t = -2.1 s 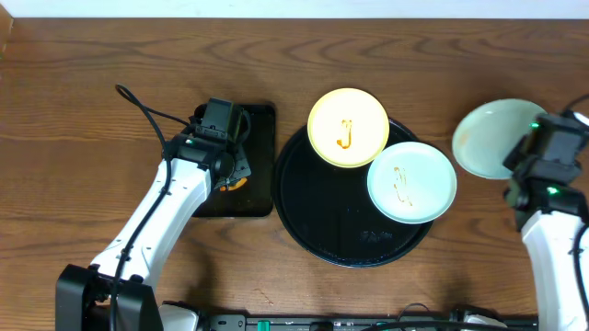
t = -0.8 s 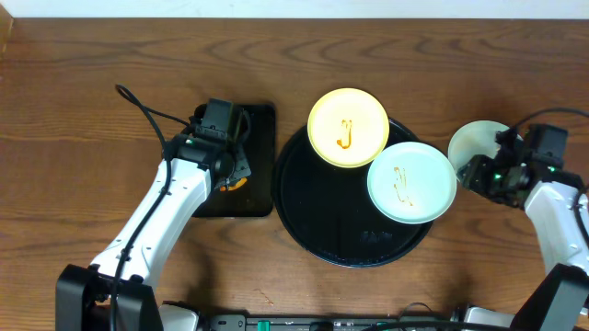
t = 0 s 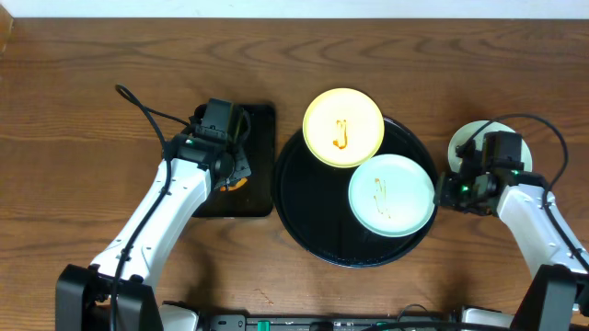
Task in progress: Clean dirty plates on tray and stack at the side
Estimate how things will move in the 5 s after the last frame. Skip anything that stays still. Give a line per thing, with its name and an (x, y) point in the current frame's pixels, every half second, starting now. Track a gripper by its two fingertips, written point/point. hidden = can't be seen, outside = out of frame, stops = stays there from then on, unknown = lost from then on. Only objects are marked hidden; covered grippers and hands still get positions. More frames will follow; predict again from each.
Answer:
light mint plate: (392, 195) (390, 196) (390, 196) (386, 198) (373, 200) (353, 206) (349, 207) stops
orange sponge: (231, 178) (257, 178) (263, 180) (263, 180) (265, 180) (305, 185) (338, 213) (346, 215) (335, 204) (342, 196) (348, 197)
robot's left gripper: (224, 171)/(226, 170) (252, 172)/(253, 172) (258, 175)/(259, 174) (258, 175)/(259, 175) (259, 175)/(261, 175) (302, 181)/(304, 181) (339, 210)/(340, 210) (342, 215)/(343, 215) (329, 193)/(331, 193) (323, 197)/(325, 197) (349, 190)/(351, 190)
robot's right gripper: (436, 194)/(436, 194) (413, 198)/(421, 199) (420, 174)/(435, 174) (418, 183)/(429, 184) (409, 197)/(409, 197) (389, 203)/(389, 203) (388, 204)/(388, 204) (388, 205)/(388, 205) stops

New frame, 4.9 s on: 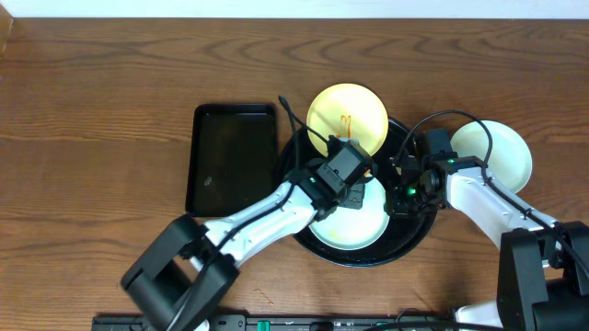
light mint plate: (347, 208) (347, 209) (347, 209) (347, 209) (342, 209) (358, 196) (377, 184) (389, 194) stops
orange sponge: (350, 195) (339, 203) (318, 192) (262, 170) (248, 175) stops
robot's left gripper: (348, 185)/(350, 186) (334, 195)/(335, 195) (313, 185)/(315, 185) (255, 163)/(257, 163) (239, 168)/(241, 168) stops
robot's right gripper: (386, 208)/(386, 208) (386, 209)/(386, 209) (385, 210)/(388, 210) (383, 209)/(387, 209) (380, 206)/(380, 206) (387, 179)/(387, 179) (419, 157)/(419, 157) (418, 170)/(430, 168) (395, 195)/(440, 191) (405, 210)/(427, 217) (402, 221)/(421, 232)

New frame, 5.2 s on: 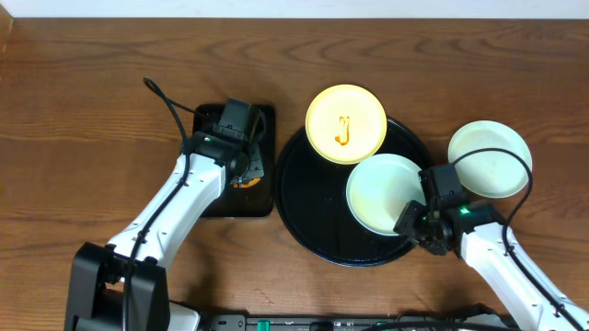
light mint plate: (389, 194) (389, 194) (370, 199) (364, 199) (371, 185) (377, 169) (378, 155) (382, 147) (410, 142) (474, 144) (499, 157)
robot's right gripper: (397, 223)/(415, 234) (395, 221)/(412, 232) (399, 222)/(399, 222) (401, 219)/(401, 219) (411, 182)/(411, 182) (423, 154)/(423, 154) (405, 135)/(405, 135) (407, 126)/(407, 126) (448, 130)/(448, 130) (534, 146)/(534, 146) (547, 167)/(547, 167)

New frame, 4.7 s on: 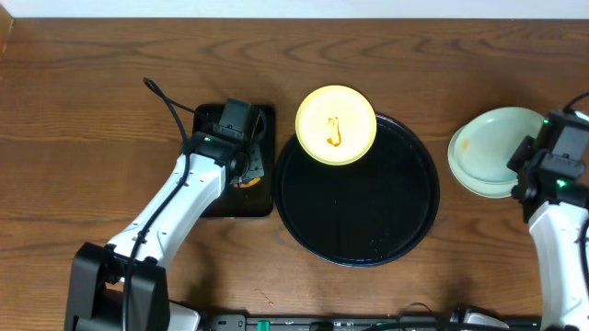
light mint plate: (500, 145) (496, 157) stops
yellow plate: (336, 125) (336, 125) (336, 125) (336, 125) (335, 125) (332, 133) (338, 151) (348, 156) (350, 157) stops
robot's left gripper: (239, 168)/(241, 167) (239, 168)/(241, 168) (239, 168)/(241, 168) (241, 163)/(243, 163) (241, 160)/(244, 160) (244, 173)/(246, 173) (244, 177)/(246, 177) (236, 167)/(251, 167) (237, 174)/(254, 174) (243, 175)/(244, 175) (234, 167)/(251, 167)
robot's right gripper: (551, 156)/(551, 156) (533, 152)/(543, 158) (450, 121)/(468, 125) (399, 111)/(419, 109) (375, 123)/(390, 122) (366, 135)/(366, 135) (372, 148)/(372, 148) (389, 148)/(389, 148) stops

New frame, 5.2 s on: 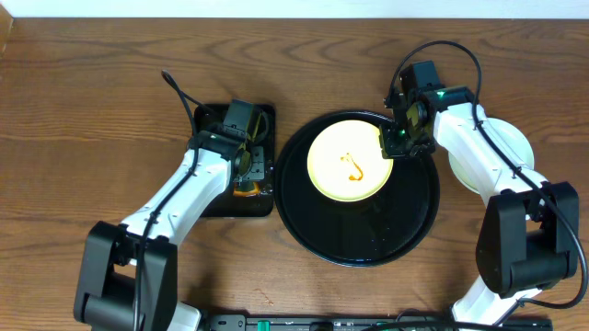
yellow plate: (350, 161) (350, 161) (350, 161) (350, 161) (350, 161) (350, 161) (350, 161) (350, 161) (349, 162) (347, 173) (342, 180)
orange sponge: (246, 183) (247, 182) (247, 177) (246, 165) (245, 143) (241, 114) (240, 113) (240, 113) (242, 121) (247, 166) (275, 178)
robot's left gripper: (234, 168)/(251, 168) (243, 177)/(245, 177) (243, 167)/(245, 167) (242, 158)/(244, 158) (242, 133)/(244, 133) (234, 120)/(236, 120) (234, 120)/(236, 120) (234, 120)/(236, 120) (235, 124)/(237, 124) (245, 167)/(246, 166) (257, 166)/(259, 166)
robot's right gripper: (389, 151)/(389, 151) (389, 151)/(389, 151) (389, 151)/(389, 151) (389, 151)/(389, 151) (389, 151)/(389, 151) (389, 151)/(389, 151) (389, 151)/(389, 151) (389, 151)/(389, 151) (389, 151)/(389, 151) (385, 163)/(385, 163) (383, 172)/(383, 172)

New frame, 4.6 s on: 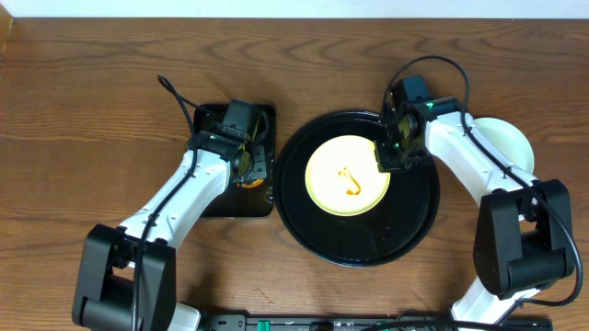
yellow plate: (347, 176) (341, 181) (335, 186) stops
orange sponge: (248, 177) (282, 178) (315, 180) (328, 185) (335, 192) (341, 199) (312, 182) (292, 174) (297, 173) (299, 178) (301, 183)
robot's left gripper: (245, 168)/(247, 168) (264, 165)/(266, 165) (310, 176)/(311, 176) (341, 194)/(342, 194) (343, 197)/(344, 197) (336, 197)/(338, 197) (306, 181)/(307, 180) (281, 163)/(283, 163) (295, 171)/(297, 171) (319, 196)/(321, 196) (293, 180)/(294, 180)
robot's right gripper: (386, 166)/(386, 166) (380, 173)/(380, 173) (373, 184)/(373, 184) stops

